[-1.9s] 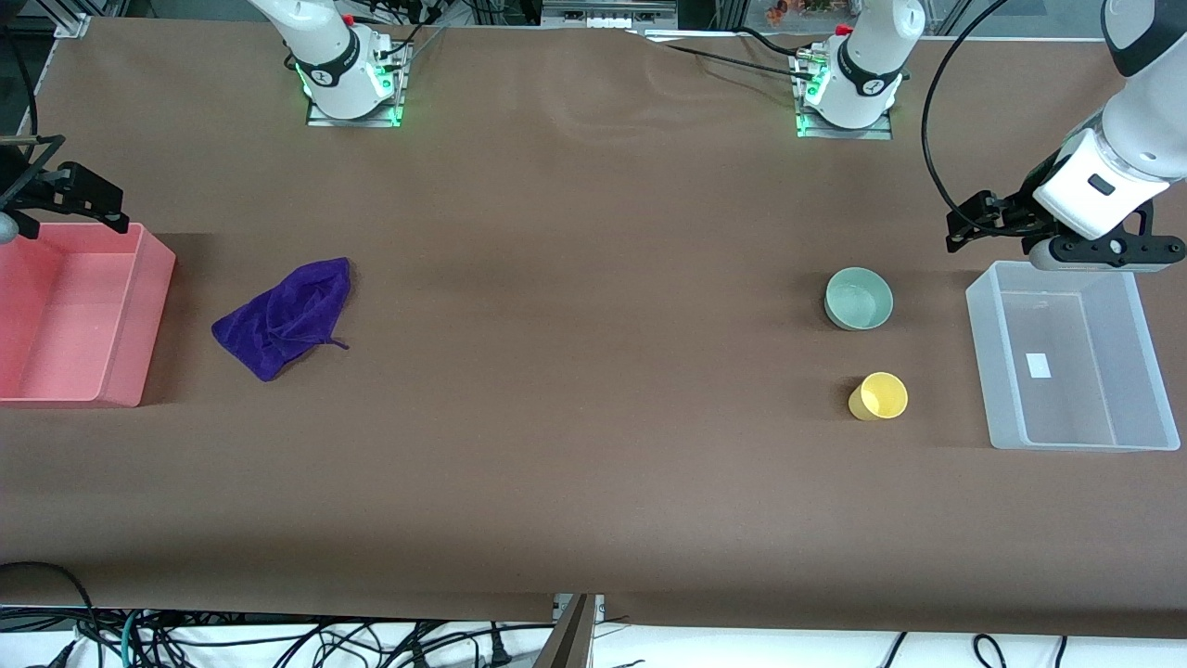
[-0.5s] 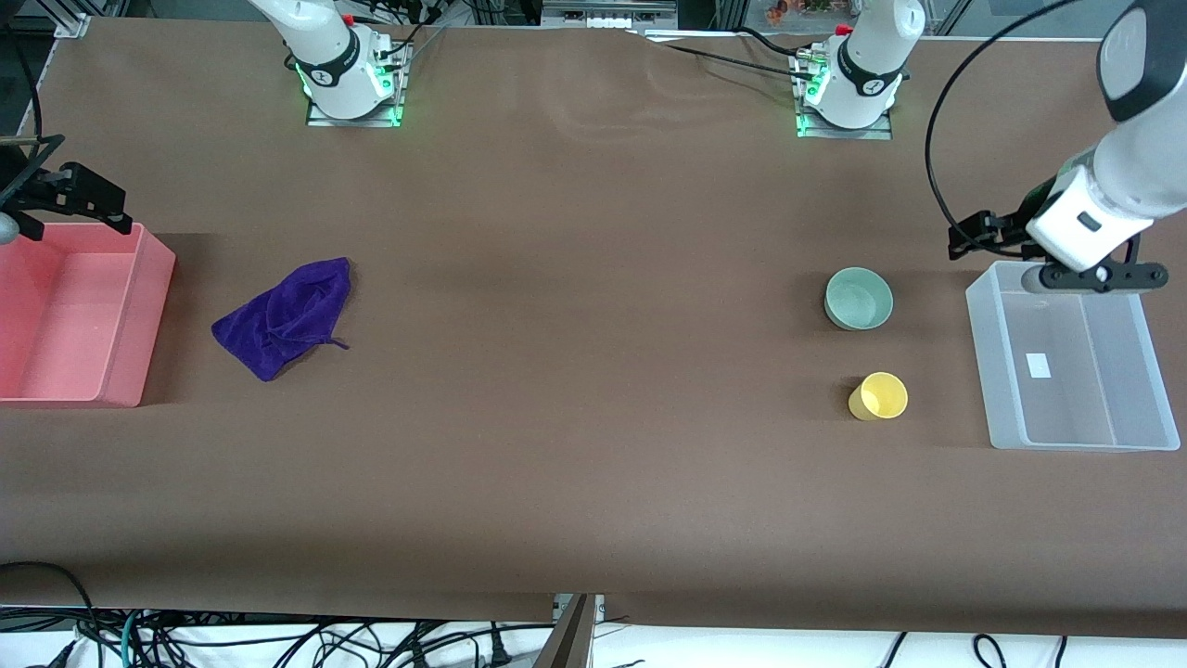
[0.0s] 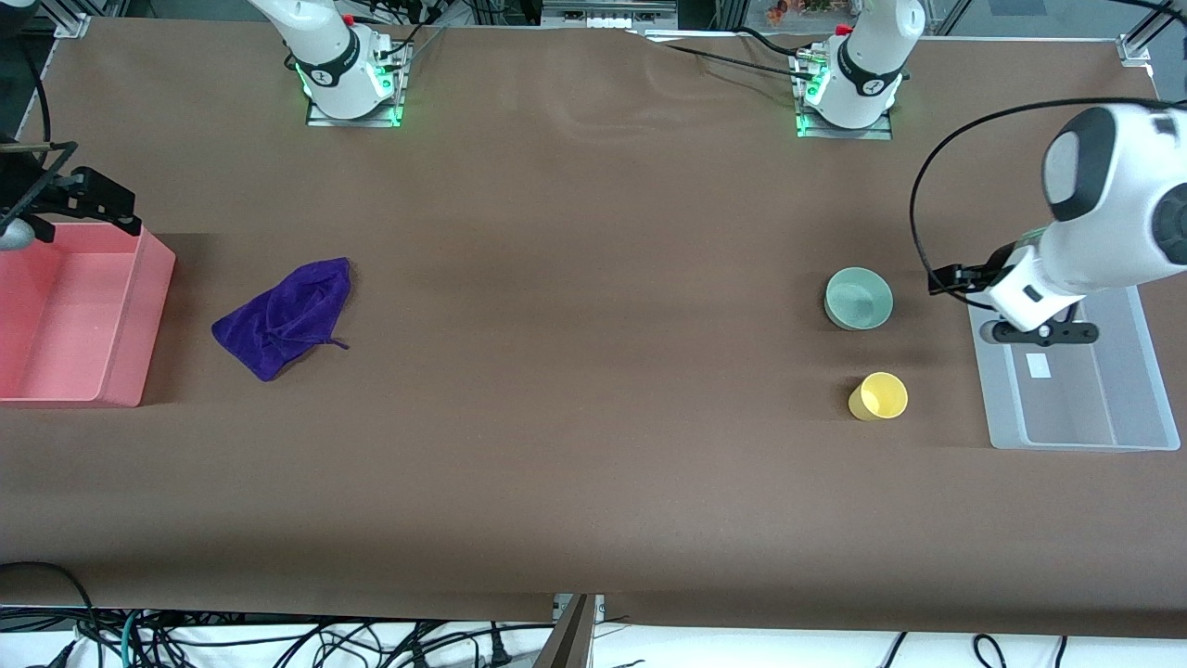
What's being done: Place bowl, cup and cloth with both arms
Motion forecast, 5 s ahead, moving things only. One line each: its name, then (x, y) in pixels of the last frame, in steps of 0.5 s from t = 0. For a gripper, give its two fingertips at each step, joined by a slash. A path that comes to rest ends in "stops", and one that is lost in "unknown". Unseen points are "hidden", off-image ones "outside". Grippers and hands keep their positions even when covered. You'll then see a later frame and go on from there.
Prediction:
green bowl: (859, 299) (859, 299) (859, 299) (860, 299) (867, 300) (903, 291) (1004, 286) (1075, 309) (1069, 340) (1051, 352) (1050, 354)
robot's left gripper: (933, 288)/(991, 288) (888, 300)/(939, 301) (862, 311)/(905, 314) (876, 314)/(886, 314) (884, 315)/(886, 315) (927, 296)/(929, 297) (1033, 297)/(1035, 297) (1122, 317)/(1124, 318) (1083, 353)/(1085, 353) (1069, 365)/(1073, 366) (1093, 354)/(1130, 367)
robot's right gripper: (56, 235)/(134, 229) (88, 253)/(161, 247) (133, 284)/(199, 278) (179, 310)/(239, 304) (222, 326)/(277, 322) (258, 333)/(307, 330) (271, 330)/(318, 326) (280, 328)/(321, 325) (301, 328)/(305, 328) (294, 329)/(295, 329) (259, 323)/(260, 323)

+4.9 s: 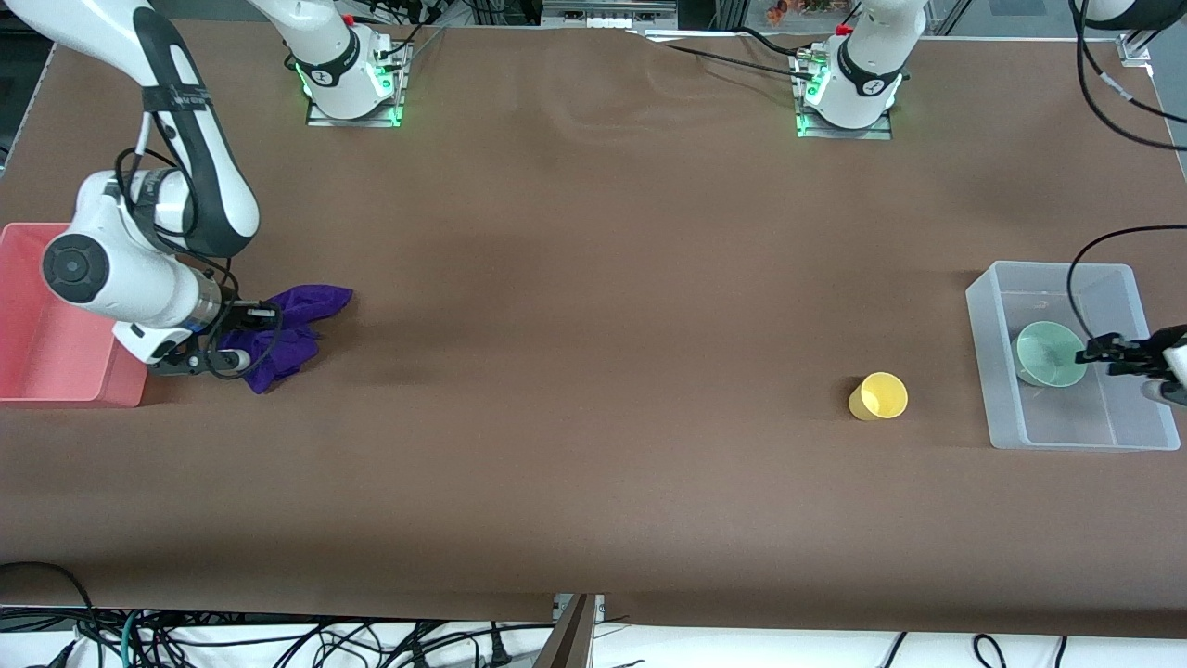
yellow cup: (879, 395) (879, 395) (879, 395) (879, 395) (879, 394) (880, 393) (897, 386) (972, 363) (1095, 330) (1084, 325) (1062, 324)
purple cloth: (284, 334) (263, 319) (238, 295) (151, 242) (87, 212) (53, 217) (35, 243) (42, 264) (51, 266) (93, 287) (93, 288)
robot's left gripper: (1077, 359)/(1106, 369) (1105, 334)/(1163, 355) (966, 361)/(1026, 371) (910, 384)/(964, 391) (883, 390)/(926, 395) (896, 393)/(904, 394) (901, 392)/(903, 392) (982, 367)/(984, 367) (1126, 335)/(1128, 335) (1101, 329)/(1104, 329) (1076, 327)/(1078, 328)
robot's right gripper: (264, 326)/(265, 326) (242, 305)/(243, 305) (181, 257)/(182, 257) (78, 194)/(79, 194) outside outside outside outside outside outside outside/(3, 220)

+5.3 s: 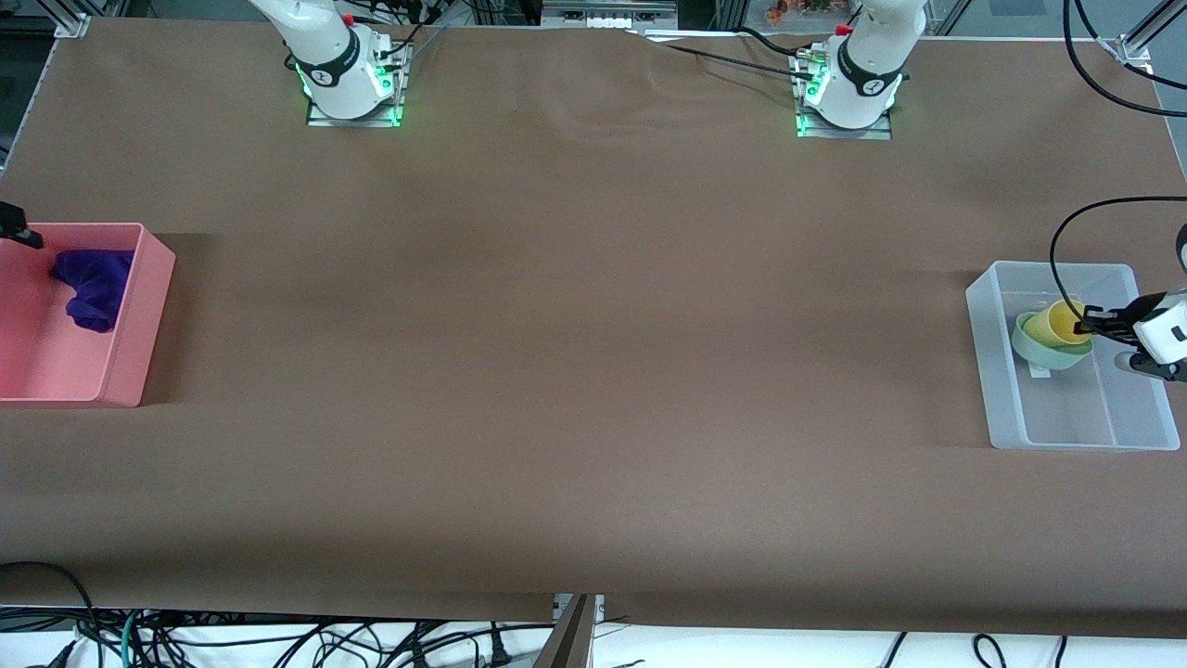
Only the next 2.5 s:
robot's left gripper: (1076, 329)/(1078, 330) (1078, 337)/(1080, 338) (1066, 336)/(1090, 342) (1093, 333)/(1150, 350) (1086, 305)/(1154, 319) (996, 260)/(1070, 265)
robot's right gripper: outside/(41, 242) (75, 259)/(141, 250) (119, 243)/(187, 245) (87, 242)/(159, 247) (77, 232)/(151, 240) (75, 233)/(150, 240)

